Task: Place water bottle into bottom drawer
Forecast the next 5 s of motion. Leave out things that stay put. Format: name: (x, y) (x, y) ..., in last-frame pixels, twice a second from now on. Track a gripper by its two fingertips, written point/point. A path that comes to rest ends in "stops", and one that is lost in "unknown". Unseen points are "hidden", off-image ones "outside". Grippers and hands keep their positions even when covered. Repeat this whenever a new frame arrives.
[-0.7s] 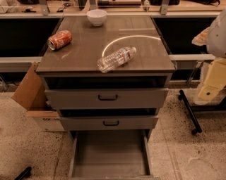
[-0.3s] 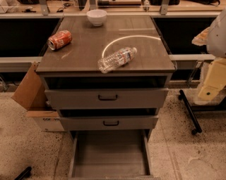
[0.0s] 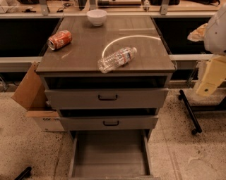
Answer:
clear plastic water bottle: (117, 60) (117, 60) (117, 60) (117, 60) (117, 60) (117, 60) (119, 61) (123, 63) (130, 64) (135, 79) (135, 85)
robot gripper with yellow fingers: (189, 38)/(198, 98) (152, 30)/(169, 83) (132, 31)/(153, 78) (121, 35)/(143, 78) (115, 39)/(139, 76) (114, 44)/(135, 75) (115, 52)/(129, 72) (119, 57)/(127, 69) (127, 58)/(135, 71) (132, 72)/(138, 86) (132, 77)/(138, 92)

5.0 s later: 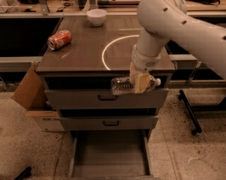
clear plastic water bottle: (135, 85) (134, 106) (131, 121) (127, 131) (122, 140) (119, 147) (121, 148) (127, 152) (129, 153) (128, 153) (126, 154)
robot gripper with yellow fingers: (132, 77)/(138, 92) (132, 101)/(136, 114) (129, 117)/(132, 129) (125, 127)/(127, 139) (121, 137)/(121, 148) (118, 145)/(117, 155) (120, 146)/(119, 156) (126, 149)/(125, 159) (128, 150)/(126, 159) (128, 150)/(126, 160) (128, 149)/(124, 160)

